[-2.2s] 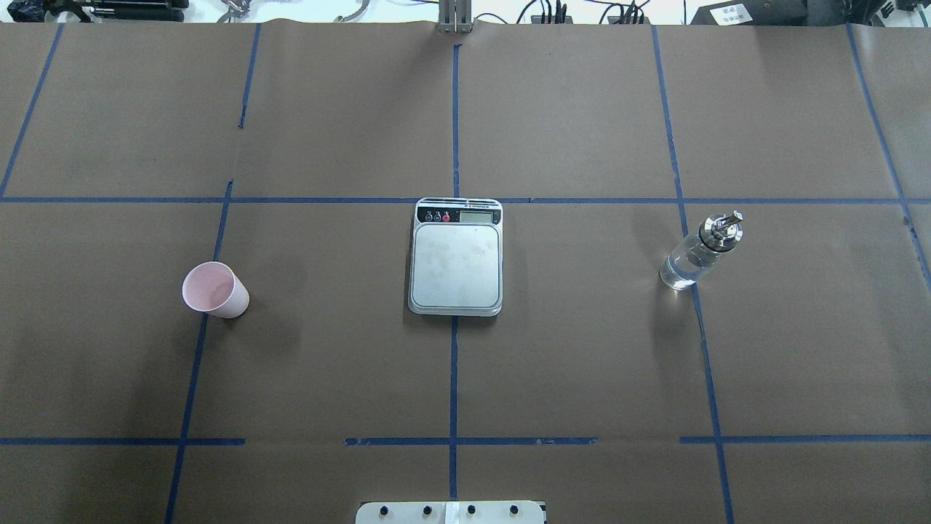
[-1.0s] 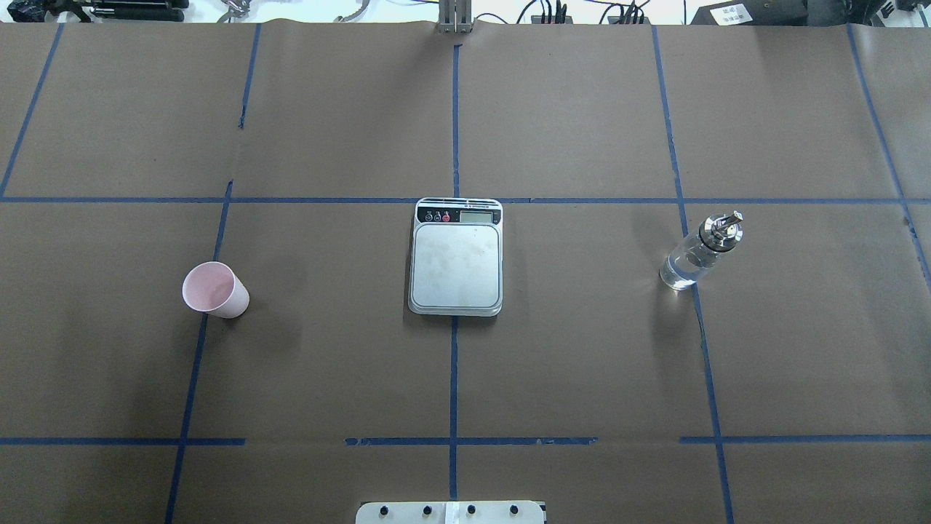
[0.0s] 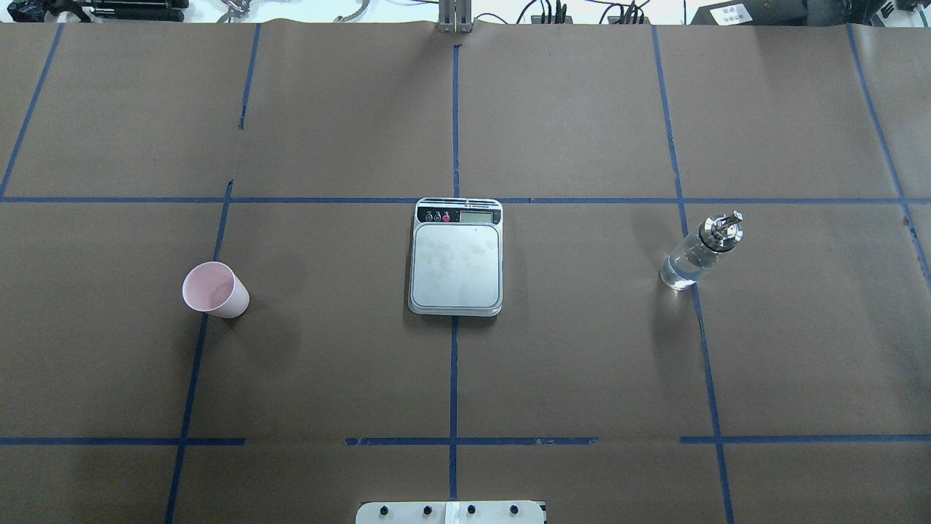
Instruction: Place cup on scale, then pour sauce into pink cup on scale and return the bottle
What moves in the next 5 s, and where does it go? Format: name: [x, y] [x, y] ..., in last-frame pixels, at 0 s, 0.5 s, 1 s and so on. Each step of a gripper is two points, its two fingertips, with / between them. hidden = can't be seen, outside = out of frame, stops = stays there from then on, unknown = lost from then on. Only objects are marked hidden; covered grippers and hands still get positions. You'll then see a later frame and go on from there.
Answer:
pink cup: [215, 290] [215, 290] [215, 290] [215, 290] [279, 263] [349, 235] [448, 232] [472, 239] [469, 243] stops
left gripper: outside outside outside [205, 282]/[196, 288] [271, 253]/[262, 259] [343, 221]/[334, 228] [442, 217]/[433, 223] [466, 225]/[458, 231] [463, 228]/[454, 234] [459, 229]/[449, 234] [424, 204]/[415, 212]

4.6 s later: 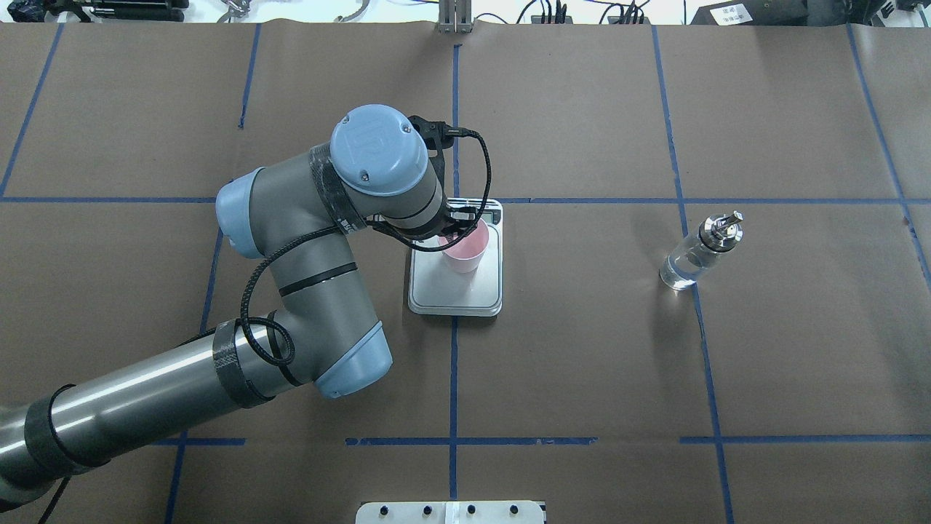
left gripper: [458, 229]/[448, 234] [414, 196]/[405, 206] [254, 152]/[247, 162] outside outside outside outside outside outside outside outside
right gripper: outside outside [898, 176]/[925, 160] [774, 231]/[811, 221] [696, 275]/[760, 274] [682, 280]/[750, 280] [677, 279]/[743, 278] [673, 278]/[739, 277] [667, 273]/[732, 270] [671, 258]/[736, 257] [678, 242]/[740, 241]

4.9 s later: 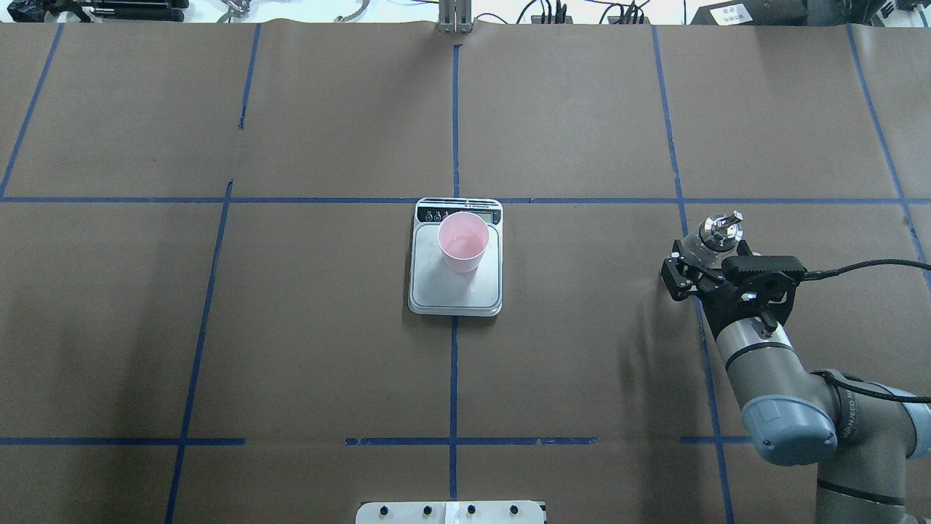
clear glass bottle with metal spout: [698, 252] [698, 251] [693, 233] [681, 213] [657, 199] [639, 193] [610, 191] [595, 197] [583, 197] stops
right gripper: [676, 243]/[742, 242] [686, 237]/[733, 240] [680, 219]/[727, 223] [667, 200]/[716, 205] [640, 186]/[691, 191] [620, 186]/[664, 180] [586, 196]/[611, 167] [569, 205]/[580, 173] [556, 210]/[561, 176] [550, 210]/[554, 175] [545, 210]/[548, 175]

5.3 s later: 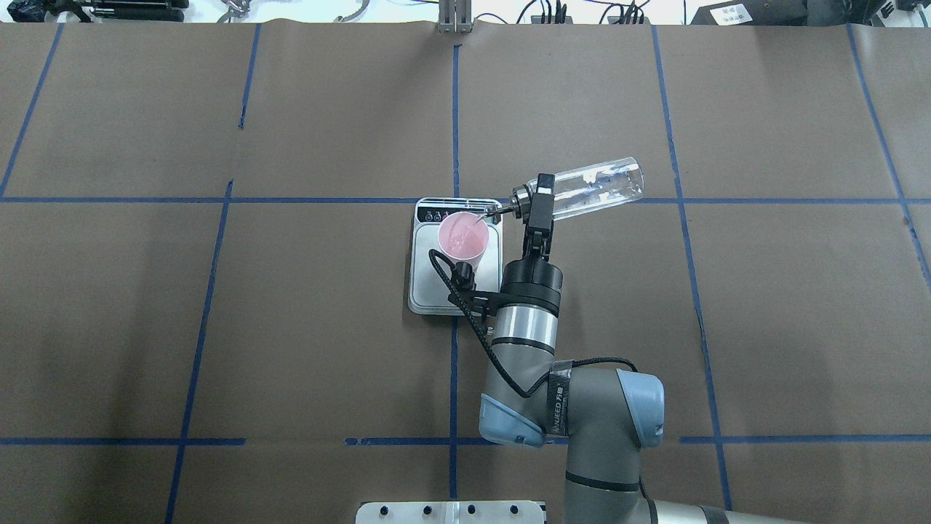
clear glass bottle with metal spout: [579, 191] [579, 191] [577, 190] [575, 189] [572, 188] [562, 195] [552, 203] [541, 210] [592, 213] [639, 218] [675, 226]
right gripper: [543, 210]/[545, 175] [543, 210]/[545, 175] [541, 208]/[545, 173] [540, 207]/[545, 172] [538, 205]/[546, 171] [532, 202]/[554, 177] [526, 199]/[561, 183] [521, 197]/[569, 189] [572, 201]/[621, 199] [621, 205]/[670, 207] [660, 210]/[708, 214]

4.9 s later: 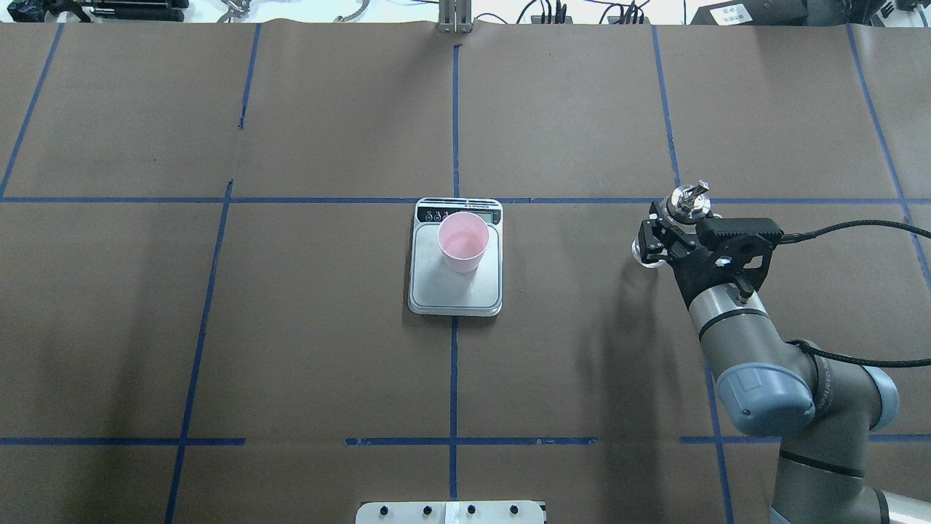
clear glass bottle with metal spout: [671, 224] [688, 232] [694, 237] stops
right gripper: [656, 208]/[704, 213] [675, 215]/[723, 220] [681, 220]/[729, 224] [681, 220]/[729, 224] [681, 220]/[729, 225] [681, 221]/[729, 225] [677, 222]/[732, 225] [672, 222]/[736, 223] [671, 229]/[738, 228] [669, 252]/[735, 249] [697, 278]/[761, 275]

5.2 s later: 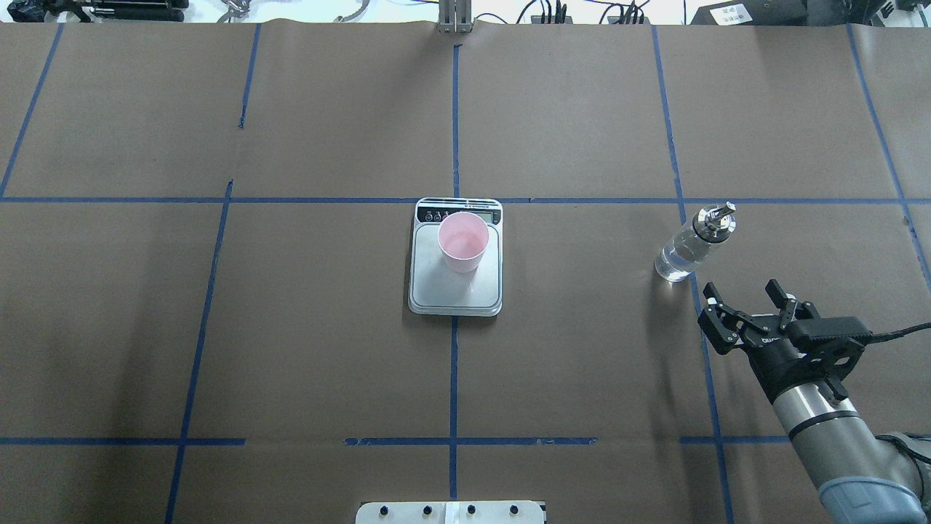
right gripper: [710, 287]/[772, 284] [744, 289]/[806, 285] [797, 263]/[863, 255] [839, 222]/[909, 209] outside outside outside outside outside outside outside

